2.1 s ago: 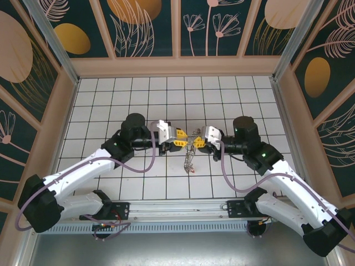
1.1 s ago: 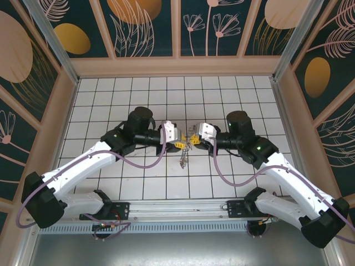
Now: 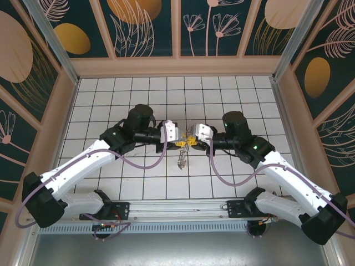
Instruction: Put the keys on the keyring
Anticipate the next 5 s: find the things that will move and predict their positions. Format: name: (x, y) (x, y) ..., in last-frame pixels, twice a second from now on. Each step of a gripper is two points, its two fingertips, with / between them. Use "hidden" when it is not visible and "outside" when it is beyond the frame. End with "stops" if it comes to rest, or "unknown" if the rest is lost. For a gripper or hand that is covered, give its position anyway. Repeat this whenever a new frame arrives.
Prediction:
key with red tag: (181, 165) (180, 165) (184, 169) (182, 169) (175, 166) (180, 170) (181, 164) (170, 162) (180, 168) (188, 168) (183, 165)
robot's right gripper: (188, 142)/(188, 142) (187, 142)/(187, 142) (190, 145)/(191, 141) (189, 143)/(189, 143) (189, 145)/(189, 144) (197, 145)/(198, 139) (190, 142)/(190, 142) (187, 142)/(187, 142) (191, 144)/(191, 142) (188, 143)/(188, 141) (192, 141)/(193, 138)

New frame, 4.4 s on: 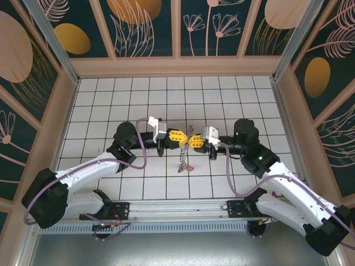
key with red tag: (189, 168) (184, 165) (180, 162) (166, 164) (168, 162) (177, 167) (189, 166) (186, 167) (187, 166) (184, 170) (192, 172)

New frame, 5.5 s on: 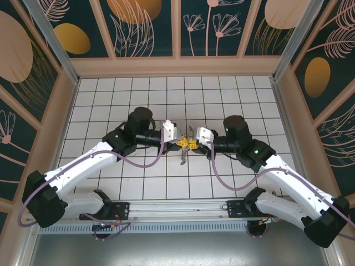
metal keyring plate with rings: (186, 146) (181, 155) (184, 151) (179, 150) (182, 154) (185, 152) (185, 150) (183, 153) (185, 147) (181, 144) (177, 140)
key with red tag: (184, 160) (170, 179) (182, 166) (174, 173) (178, 174) (187, 164) (186, 161) (180, 167) (183, 159) (177, 165) (170, 153)
key with black tag: (188, 145) (188, 147) (187, 147) (187, 146) (190, 144) (190, 142) (189, 139) (188, 135) (187, 128) (186, 120) (181, 117)
robot's left gripper: (187, 143)/(187, 144) (186, 144)/(186, 144) (186, 142)/(186, 143) (185, 142)/(185, 143) (185, 143)/(185, 144) (185, 143)/(185, 144) (183, 137)/(185, 145) (181, 129)/(184, 140) (170, 112)/(178, 122) (177, 116)/(183, 121) (179, 117)/(181, 119)
robot's right gripper: (189, 145)/(189, 144) (190, 149)/(191, 143) (188, 152)/(189, 146) (187, 147)/(187, 147) (193, 144)/(193, 144) (193, 143)/(193, 142) (192, 133)/(192, 133) (189, 133)/(189, 133) (191, 129)/(191, 129) (189, 121)/(189, 121) (184, 119)/(184, 119)

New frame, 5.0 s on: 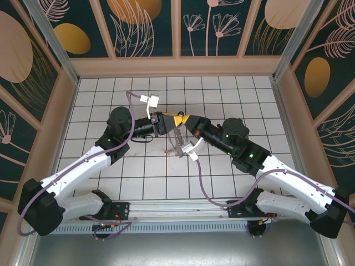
metal keyring plate with rings: (177, 140) (177, 140) (175, 135) (174, 131) (173, 134) (166, 131) (170, 136) (181, 136) (203, 124) (209, 127) (189, 139)
key with red tag: (170, 152) (176, 158) (173, 148) (182, 146) (179, 147) (163, 143) (172, 144) (172, 147) (195, 145) (206, 136) (202, 143)
key with black tag: (181, 116) (179, 113) (175, 111) (168, 109) (170, 113) (169, 113) (170, 114) (180, 116) (206, 105) (204, 127) (179, 131)
robot's left gripper: (180, 117)/(181, 119) (179, 115)/(179, 115) (175, 113)/(175, 113) (165, 111)/(166, 111) (168, 115)/(169, 115) (167, 113)/(168, 114) (166, 114)/(166, 115) (178, 121)/(179, 121) (205, 105)/(205, 106) (202, 128)/(202, 129) (178, 135)/(178, 135)
robot's right gripper: (183, 118)/(183, 118) (183, 115)/(183, 115) (185, 118)/(183, 115) (195, 122)/(195, 111) (184, 138)/(187, 124) (173, 145)/(178, 134) (182, 141)/(187, 128) (199, 138)/(208, 127) (222, 125)/(235, 119) (226, 124)/(239, 119) (222, 124)/(235, 119)

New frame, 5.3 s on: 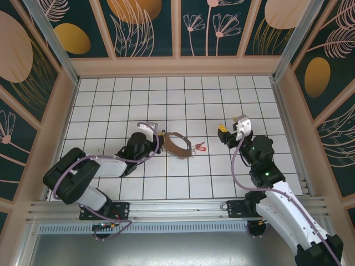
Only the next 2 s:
metal keyring plate with rings: (177, 145) (174, 142) stops
key with red tag: (199, 147) (194, 151) stops
robot's left gripper: (163, 135)/(163, 135) (138, 124)/(155, 124) (102, 121)/(122, 118) (100, 123)/(120, 121) (96, 122)/(116, 120)
robot's right gripper: (221, 124)/(233, 119) (231, 123)/(253, 121) (241, 131)/(261, 134) (244, 124)/(263, 129) (245, 119)/(263, 124)

